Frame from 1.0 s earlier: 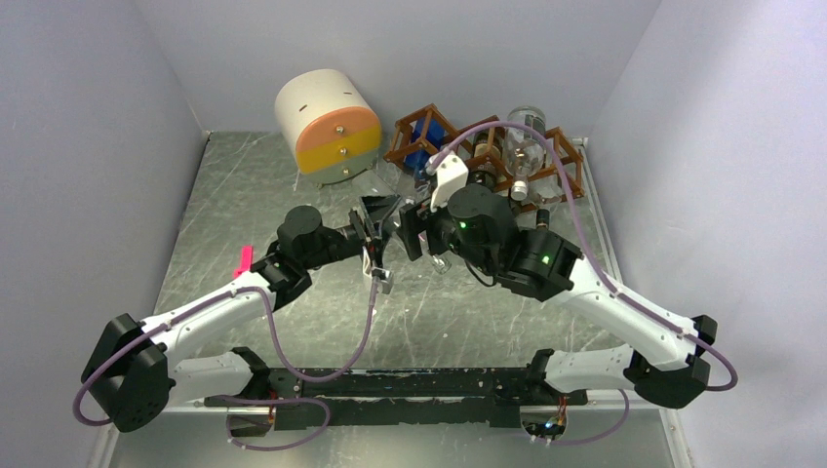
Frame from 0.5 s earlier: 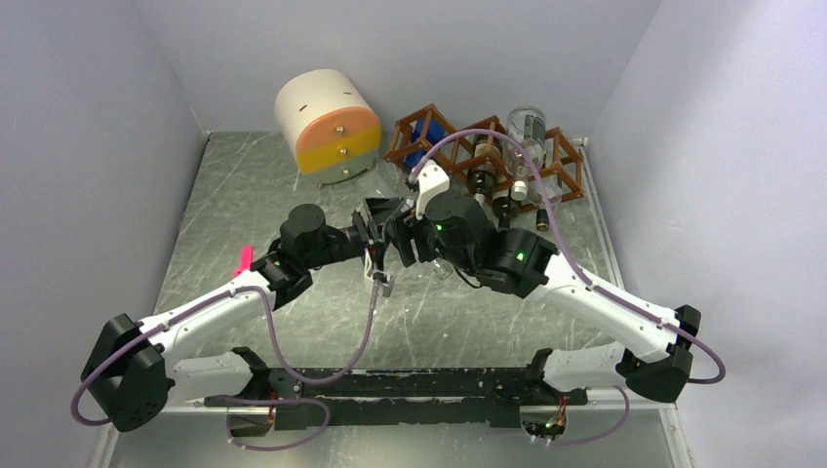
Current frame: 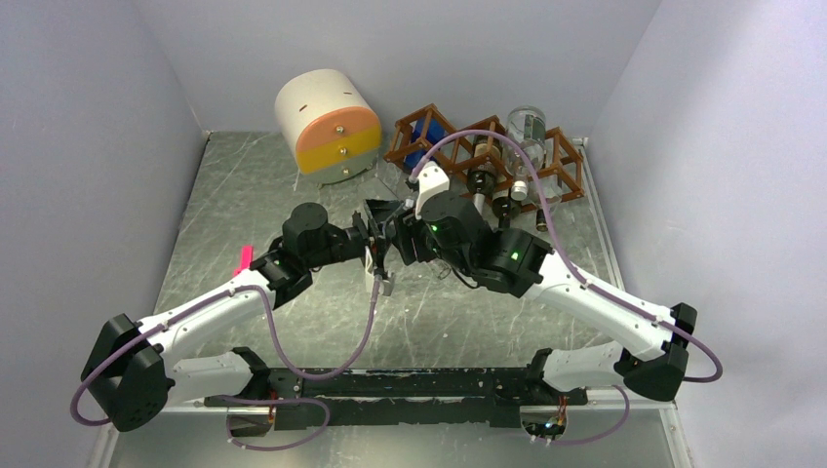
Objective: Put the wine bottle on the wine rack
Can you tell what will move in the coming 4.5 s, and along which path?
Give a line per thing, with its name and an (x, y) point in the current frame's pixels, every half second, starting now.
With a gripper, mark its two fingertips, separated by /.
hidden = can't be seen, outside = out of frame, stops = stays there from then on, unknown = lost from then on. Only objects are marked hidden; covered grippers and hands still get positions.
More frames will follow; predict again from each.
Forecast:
clear glass wine bottle: (406, 219) (419, 210) (441, 183) (455, 156) stops
robot's left gripper: (405, 205)/(403, 225) (401, 191)/(404, 227) (359, 175)/(390, 208) (337, 198)/(375, 205) (334, 214)/(369, 217) (335, 218)/(369, 224) (332, 218)/(367, 223) (321, 219)/(355, 223) (277, 200)/(319, 206) (224, 192)/(270, 202)
robot's right gripper: (397, 238)/(420, 227) (411, 226)/(435, 216) (448, 182)/(476, 181) (452, 147)/(475, 152) (448, 141)/(469, 149) (439, 142)/(467, 153) (445, 137)/(478, 148) (472, 165)/(508, 174) (533, 201)/(572, 216) (575, 199)/(616, 217)

